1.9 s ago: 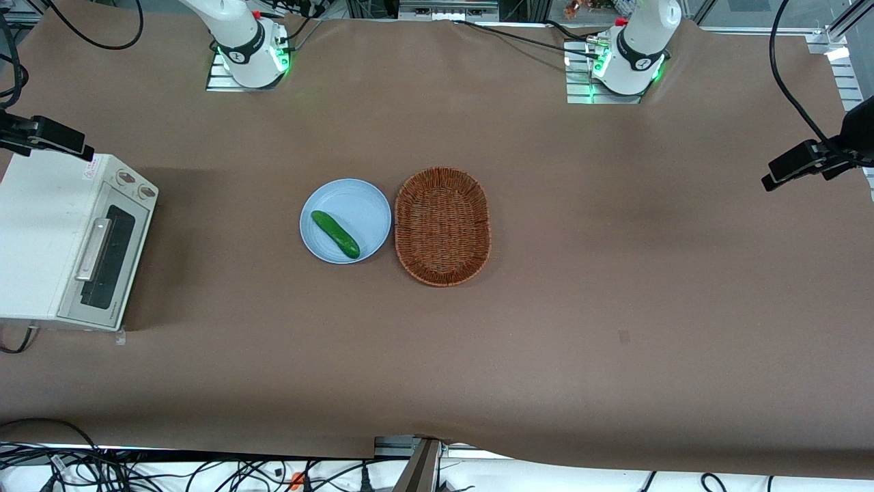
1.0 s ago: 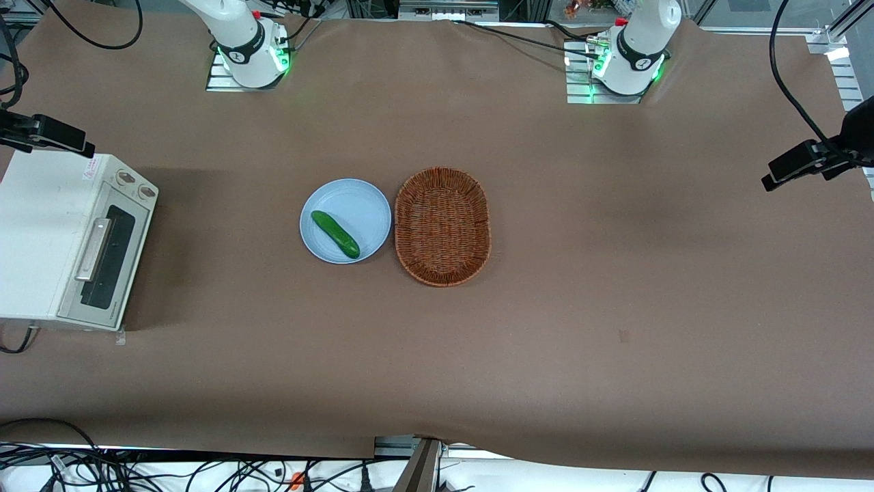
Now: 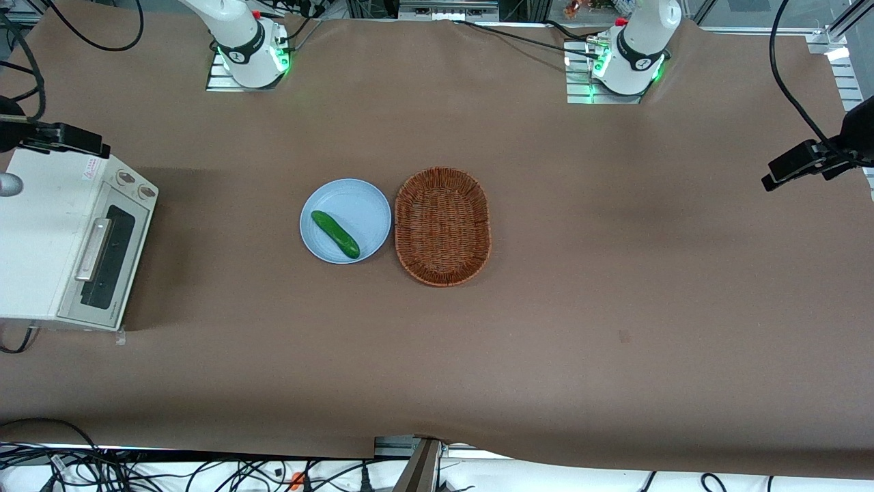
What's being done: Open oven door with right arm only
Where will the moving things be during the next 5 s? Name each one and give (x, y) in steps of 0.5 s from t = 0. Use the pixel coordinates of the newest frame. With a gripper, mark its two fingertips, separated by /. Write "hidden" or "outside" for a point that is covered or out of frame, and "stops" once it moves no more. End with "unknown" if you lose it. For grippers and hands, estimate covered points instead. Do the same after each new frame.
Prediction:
gripper: (52, 149)/(106, 153) (94, 173)/(139, 172) (134, 197)/(157, 196) (145, 220)/(147, 220) (114, 233)/(114, 233) (99, 241)/(99, 241) (94, 240)/(94, 240) (91, 238)/(92, 238) (101, 240)/(101, 240) (116, 244)/(117, 244) (137, 249)/(138, 249)

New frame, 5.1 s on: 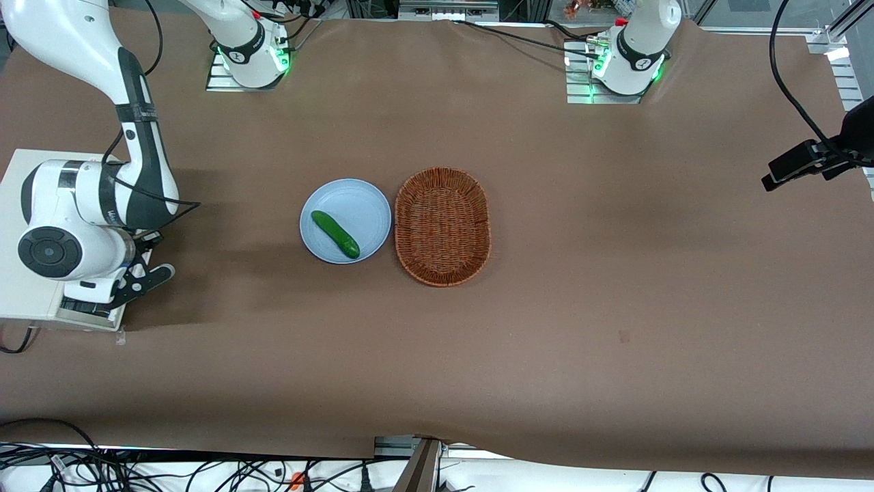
toaster oven door: (122, 258) (139, 260) (151, 264) (161, 268) stops
gripper: (144, 250)/(144, 250) (174, 258)/(174, 258) (195, 264)/(195, 264) (204, 265)/(204, 265) (216, 256)/(217, 256) (213, 262)/(216, 261) (167, 256)/(196, 245) (116, 250)/(159, 235) (68, 232)/(116, 219) (41, 215)/(91, 204) (38, 207)/(89, 198)

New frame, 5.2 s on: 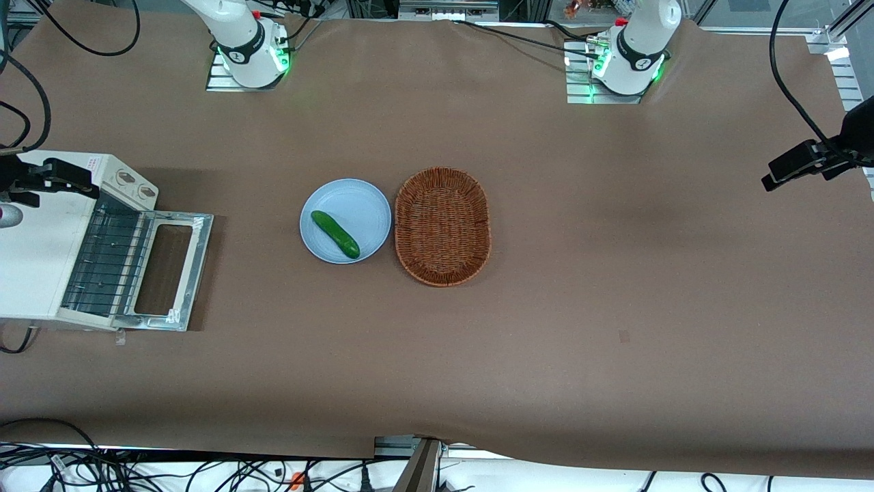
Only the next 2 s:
gripper: (41, 202)/(95, 194) (37, 192)/(91, 185) (48, 190)/(102, 181) (32, 185)/(88, 176) (20, 173)/(78, 169)

